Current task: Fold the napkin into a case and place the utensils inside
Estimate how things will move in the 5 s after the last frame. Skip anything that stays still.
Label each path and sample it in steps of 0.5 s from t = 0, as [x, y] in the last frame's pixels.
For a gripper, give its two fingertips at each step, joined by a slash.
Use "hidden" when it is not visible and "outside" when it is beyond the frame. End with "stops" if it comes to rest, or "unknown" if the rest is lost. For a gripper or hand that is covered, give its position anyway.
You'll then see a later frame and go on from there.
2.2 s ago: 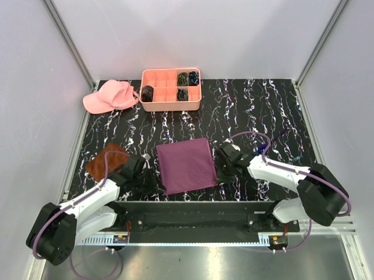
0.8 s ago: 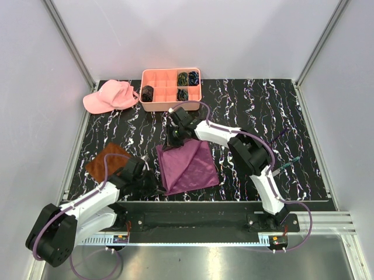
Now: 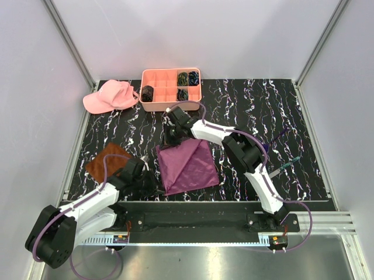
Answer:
robot's left gripper: [164, 191]/[165, 191] [158, 190]/[164, 186] [171, 179]/[172, 178] [170, 186]/[171, 186] [168, 190]/[169, 190] [165, 164]/[170, 162] [162, 150]/[164, 149] [159, 149]/[162, 148] [161, 149]/[161, 149] [157, 147]/[157, 147] [154, 145]/[160, 142]
robot's right gripper: [161, 149]/[161, 149] [160, 145]/[167, 146] [180, 137]/[186, 138] [193, 138]/[195, 139] [199, 139]/[200, 140] [199, 132]/[206, 134] [207, 153]/[208, 154] [206, 157]/[206, 158] [204, 157]/[204, 157] [204, 157]/[204, 157] [204, 154]/[204, 154]

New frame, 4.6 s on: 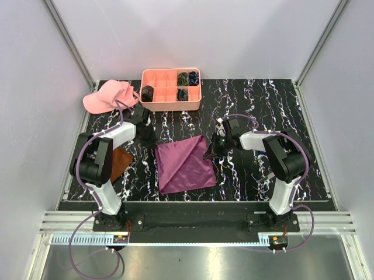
robot's left gripper: [157, 146]/[157, 146] [153, 141]/[160, 139] [163, 171]/[163, 171] [163, 183]/[163, 183] [162, 186]/[162, 186] [163, 191]/[163, 191] [165, 192]/[165, 192] [163, 173]/[170, 169] [155, 150]/[164, 146] [154, 151]/[160, 148] [156, 147]/[161, 145]
robot's right gripper: [204, 157]/[204, 157] [202, 151]/[205, 152] [197, 138]/[199, 139] [196, 138]/[198, 138] [195, 137]/[197, 138] [196, 138]/[197, 139] [196, 138]/[197, 139] [197, 135]/[205, 137] [195, 159]/[206, 159] [204, 170]/[206, 170] [205, 169]/[205, 169]

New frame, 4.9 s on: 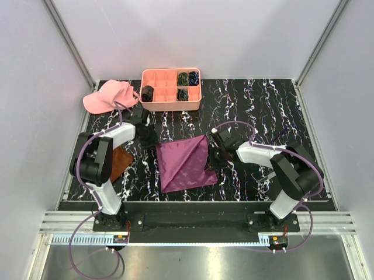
purple cloth napkin: [186, 164] [188, 164] [191, 164] [192, 164] [193, 164] [193, 164] [192, 164] [188, 166] [151, 163] [158, 166] [175, 168]
robot's left gripper: [155, 148]/[161, 145] [159, 146]/[159, 146] [162, 150]/[162, 150] [163, 150]/[163, 150] [163, 150]/[163, 150] [163, 150]/[163, 150] [164, 150]/[164, 150] [162, 145]/[162, 145] [139, 127]/[139, 127] [171, 132]/[171, 132] [199, 145]/[200, 145]
robot's right gripper: [205, 170]/[206, 170] [202, 161]/[209, 161] [166, 180]/[173, 176] [167, 186]/[172, 183] [169, 189]/[174, 186] [170, 189]/[175, 186] [174, 187]/[174, 187] [171, 186]/[171, 186] [136, 178]/[136, 178] [171, 180]/[171, 180] [195, 188]/[195, 188]

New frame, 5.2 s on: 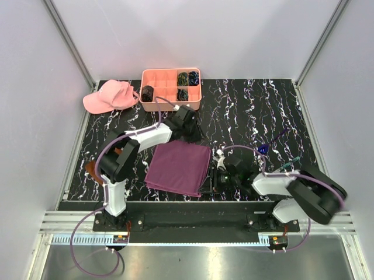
robot's left gripper: [201, 140]/[206, 138] [194, 138]/[203, 135] [194, 177]/[204, 179] [195, 188]/[200, 189] [202, 188]/[202, 188] [205, 189]/[211, 190] [176, 165]/[186, 163] [158, 171]/[168, 166] [150, 163]/[160, 157] [140, 160]/[150, 154] [115, 155]/[127, 143]
robot's right gripper: [198, 190]/[202, 191] [212, 174]/[224, 178] [206, 153]/[214, 156] [205, 154]/[210, 156] [204, 153]/[206, 154] [203, 149]/[205, 150] [206, 164]/[219, 165] [203, 184]/[214, 184] [213, 185]/[213, 185] [211, 176]/[226, 176] [158, 183]/[171, 178]

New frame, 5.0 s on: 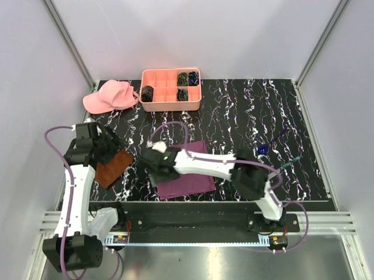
robot's left gripper: [115, 155]/[127, 143] [113, 159]/[123, 145] [112, 159]/[122, 145] [120, 157]/[129, 145] [139, 160]/[148, 149] [146, 158]/[155, 148] [149, 156]/[158, 146] [155, 157]/[160, 151] [159, 155]/[160, 155] [163, 154]/[163, 154] [149, 153]/[149, 153]
robot's right gripper: [158, 183]/[171, 178] [155, 189]/[162, 186] [161, 191]/[163, 190] [165, 190]/[165, 190] [167, 184]/[167, 184] [168, 184]/[168, 184] [171, 177]/[171, 177] [172, 178]/[172, 178] [175, 182]/[175, 182] [177, 191]/[177, 191] [158, 191]/[158, 191]

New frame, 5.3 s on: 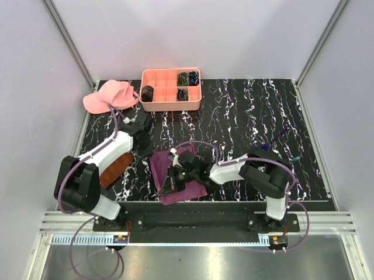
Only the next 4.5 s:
purple cloth napkin: [177, 174] [182, 176] [187, 177] [188, 177] [183, 172] [184, 172] [186, 172] [189, 172] [193, 174] [194, 174]
robot's left gripper: [150, 155]/[150, 155] [160, 152]/[160, 152] [170, 153]/[170, 153] [174, 155]/[174, 155] [158, 147]/[158, 147] [157, 149]/[157, 149] [174, 151]/[174, 151] [180, 152]/[180, 152] [183, 145]/[185, 144] [182, 137]/[188, 136]
robot's right gripper: [160, 194]/[160, 194] [172, 192]/[172, 192] [179, 194]/[179, 194] [184, 195]/[184, 195] [166, 189]/[166, 189] [167, 190]/[167, 190] [184, 192]/[184, 192] [189, 191]/[189, 191] [193, 193]/[197, 193] [199, 193]/[210, 193]

